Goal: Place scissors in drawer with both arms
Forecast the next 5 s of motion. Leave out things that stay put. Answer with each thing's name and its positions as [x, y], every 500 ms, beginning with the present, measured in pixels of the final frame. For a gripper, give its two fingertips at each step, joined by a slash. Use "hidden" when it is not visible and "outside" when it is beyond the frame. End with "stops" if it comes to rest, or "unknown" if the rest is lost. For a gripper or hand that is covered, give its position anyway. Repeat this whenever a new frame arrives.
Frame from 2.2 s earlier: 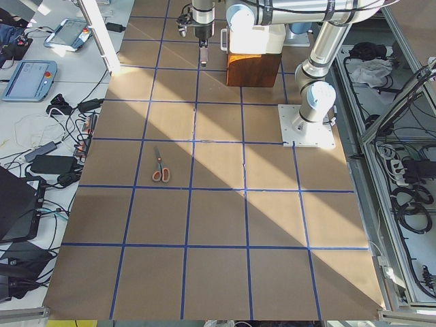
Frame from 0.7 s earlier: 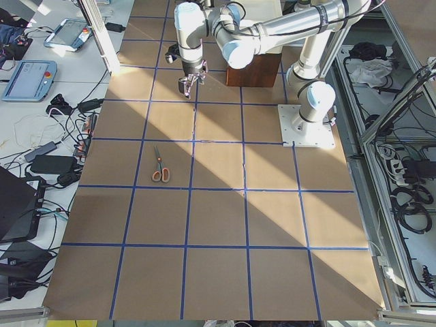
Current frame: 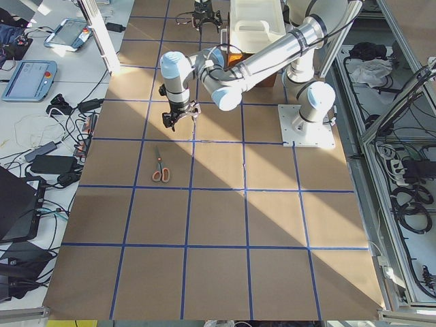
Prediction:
orange-handled scissors: [160, 167] [160, 167] [160, 167] [160, 167] [160, 167] [160, 167] [160, 167] [160, 167] [159, 164] [158, 159] [157, 155]
wooden drawer with white handle: [242, 44] [242, 44] [242, 44] [242, 44] [242, 44] [242, 44] [242, 44] [241, 44] [238, 44] [235, 44] [231, 44]
robot's left gripper: [174, 131]/[193, 122] [164, 146]/[184, 141] [159, 159]/[179, 156] [154, 163]/[174, 160] [153, 165]/[171, 163] [153, 165]/[169, 163] [154, 164]/[168, 162] [154, 164]/[167, 163] [157, 164]/[164, 164] [156, 163]/[163, 162] [155, 151]/[161, 151]
robot's right gripper: [218, 34]/[203, 36] [221, 36]/[206, 41] [221, 36]/[207, 42] [224, 36]/[210, 43] [226, 38]/[212, 45] [226, 40]/[213, 47] [226, 41]/[212, 48] [224, 43]/[210, 50] [221, 43]/[207, 49] [217, 44]/[203, 50] [212, 45]/[198, 50]

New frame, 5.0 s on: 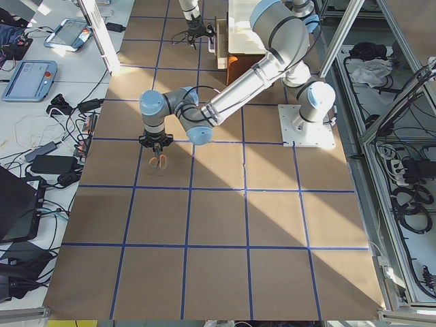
orange-handled scissors: [157, 155] [158, 129] [159, 124] [160, 121] [160, 119] [160, 119] [160, 119] [160, 117] [160, 115] [160, 111] [164, 93]
wooden drawer with white handle: [231, 44] [227, 44] [224, 44] [220, 44] [217, 44] [215, 44] stops
robot's left gripper: [155, 150]/[161, 150] [155, 125]/[162, 125] [157, 115]/[163, 115] [157, 115]/[164, 114] [157, 115]/[164, 115] [157, 115]/[163, 115] [157, 116]/[163, 115] [157, 116]/[164, 116] [157, 116]/[164, 116] [157, 108]/[163, 108] [159, 94]/[165, 94]
robot's right gripper: [212, 45]/[197, 50] [209, 44]/[194, 49] [205, 44]/[190, 48] [201, 45]/[186, 49] [198, 45]/[183, 48] [197, 44]/[181, 48] [194, 46]/[179, 49] [193, 47]/[178, 50] [196, 44]/[181, 48] [196, 34]/[181, 38] [196, 7]/[181, 9]

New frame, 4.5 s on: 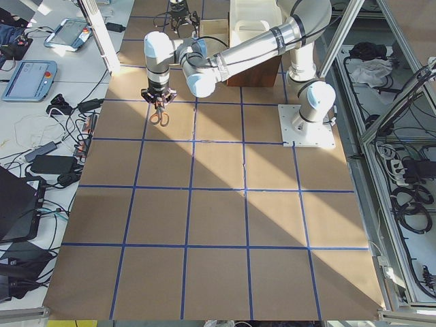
orange-handled scissors: [159, 112] [164, 94] [169, 76] [181, 64] [194, 52] [204, 43] [207, 45] [210, 46] [212, 48] [212, 50] [213, 52]
robot's left gripper: [157, 109]/[163, 109] [158, 95]/[165, 95] [166, 72]/[172, 72] [180, 54]/[186, 54] [194, 46]/[200, 46] [203, 42]/[208, 41] [208, 42]/[214, 42] [209, 44]/[214, 44] [209, 45]/[215, 45] [205, 43]/[218, 42] [198, 37]/[209, 34]
robot's right gripper: [197, 36]/[181, 39] [196, 9]/[180, 12] outside outside outside outside outside outside outside outside outside

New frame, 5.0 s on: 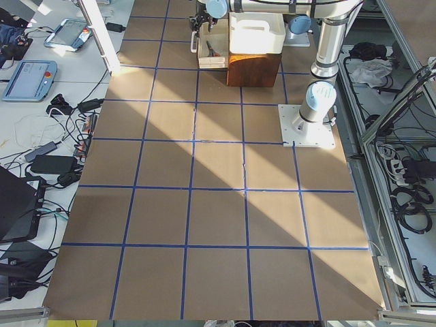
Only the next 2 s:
robot's left gripper: [197, 37]/[209, 34] [192, 42]/[199, 30] [188, 55]/[189, 42] [190, 64]/[188, 50] [196, 62]/[195, 49]

